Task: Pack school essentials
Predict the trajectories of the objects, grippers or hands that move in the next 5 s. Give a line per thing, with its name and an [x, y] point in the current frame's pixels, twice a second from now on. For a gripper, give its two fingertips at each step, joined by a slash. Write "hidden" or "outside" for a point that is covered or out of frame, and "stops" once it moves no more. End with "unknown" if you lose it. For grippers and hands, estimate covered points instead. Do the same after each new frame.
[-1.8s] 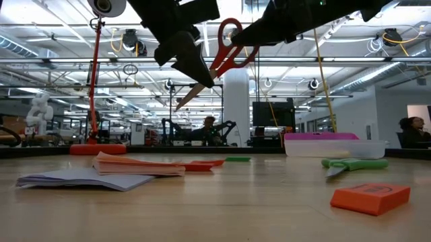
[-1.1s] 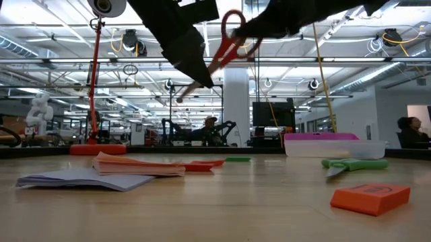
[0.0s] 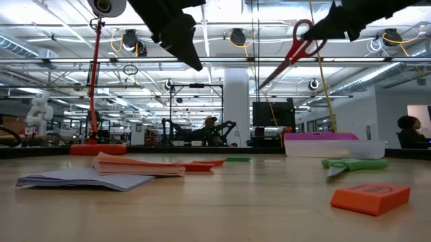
red-handled scissors: [296, 52] [312, 75] [321, 95] [324, 94] [326, 103] [323, 114] [326, 124] [334, 140] [335, 143] stops
robot's left gripper: [195, 65]/[201, 70] [202, 68]/[209, 70] [207, 63]/[213, 67] [215, 60]/[221, 61] stops
robot's right gripper: [306, 36]/[306, 37] [319, 57]/[320, 57] [329, 77]/[329, 77] [333, 76]/[334, 77] [337, 86]/[338, 86] [331, 100]/[332, 100] [329, 107]/[331, 108] [330, 109]/[335, 111] [328, 111]/[331, 114] [334, 120]/[334, 120] [358, 134]/[358, 134]

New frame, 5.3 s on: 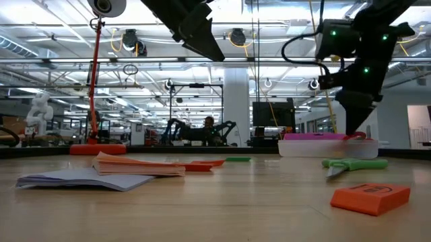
robot's right gripper: [351, 132]/[351, 132] [363, 128]/[363, 128] [364, 130]/[364, 130] [362, 132]/[362, 132] [361, 129]/[361, 129] [362, 128]/[362, 128] [359, 131]/[359, 131] [351, 130]/[351, 130] [352, 131]/[352, 131] [350, 130]/[350, 130] [357, 132]/[357, 132]

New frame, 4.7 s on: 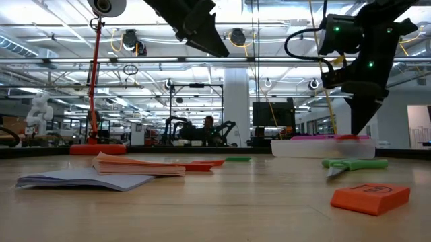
robot's left gripper: [221, 55]/[227, 55] [221, 55]/[228, 55] [221, 55]/[228, 55] [221, 55]/[228, 55] [222, 54]/[228, 54] [224, 52]/[230, 51] [228, 48]/[234, 46] [227, 49]/[234, 47] [233, 46]/[239, 43] [226, 55]/[231, 53] [226, 55]/[230, 53]
robot's right gripper: [356, 131]/[356, 131] [355, 133]/[355, 133] [345, 131]/[345, 131] [340, 130]/[340, 130] [339, 135]/[339, 135] [335, 133]/[335, 133] [338, 143]/[338, 143] [336, 127]/[336, 127] [341, 113]/[340, 113] [353, 134]/[333, 133] [370, 159]/[342, 154]

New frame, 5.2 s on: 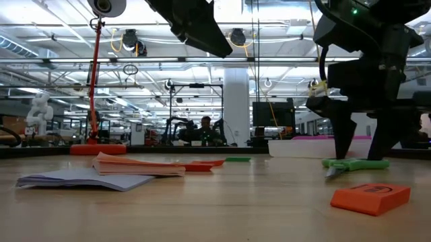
green-handled scissors: [352, 166] [357, 166] [346, 147] [321, 106] [317, 110] [317, 118] [319, 124] [323, 128] [325, 138] [324, 147] hidden
robot's right gripper: [369, 163]/[342, 158] [365, 168]/[353, 165] [354, 151]/[342, 149] [346, 112]/[337, 112] [337, 112]/[334, 112] [331, 118]/[332, 117] [339, 124]/[341, 124] [342, 128]/[345, 127] [347, 137]/[350, 135] [348, 139]/[352, 137] [334, 126]/[339, 126]

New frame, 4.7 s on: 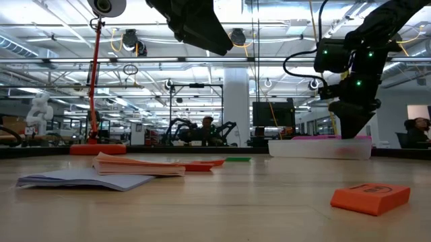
red eraser: [194, 167] [194, 167] [194, 167] [194, 167] [194, 167] [194, 167] [197, 159] [203, 145] [218, 69] [224, 36] [223, 37]
robot's left gripper: [225, 53]/[231, 48] [223, 55]/[229, 50] [210, 90]/[212, 89] [206, 125]/[200, 134] [203, 154]/[198, 162] [194, 165]/[190, 171] [192, 167]/[189, 171] [200, 151]/[198, 155] [217, 70]/[217, 67] [222, 37]/[223, 36] [220, 36]/[221, 38]
robot's right gripper: [346, 138]/[351, 135] [317, 102]/[320, 106] [316, 76]/[312, 81] [312, 62]/[302, 66] [308, 63]/[297, 63] [305, 58]/[294, 58] [304, 58]/[294, 58] [304, 57]/[294, 57] [292, 32]/[283, 35] [257, 15]/[258, 27] [252, 26]/[254, 42]

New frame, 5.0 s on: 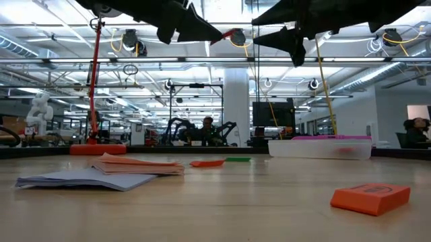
red eraser: [223, 37] [221, 39] [219, 42] [218, 44] [217, 47] [217, 49] [218, 47] [227, 43] [265, 69] [296, 112] [295, 122]
robot's left gripper: [220, 36]/[221, 38] [216, 38]/[217, 42] [216, 39]/[217, 43] [216, 42]/[216, 45] [215, 44]/[216, 47] [213, 48]/[214, 51] [213, 47]/[214, 52] [206, 43]/[213, 51] [208, 53]/[214, 55] stops
robot's right gripper: [252, 26]/[254, 42] [236, 28]/[238, 45] [229, 33]/[231, 50] [228, 37]/[230, 52] [221, 42]/[224, 55] [217, 47]/[219, 54] [218, 49]/[218, 51] [232, 42]/[232, 43] [270, 66]/[270, 66] [301, 109]/[300, 108] [301, 123]/[300, 122]

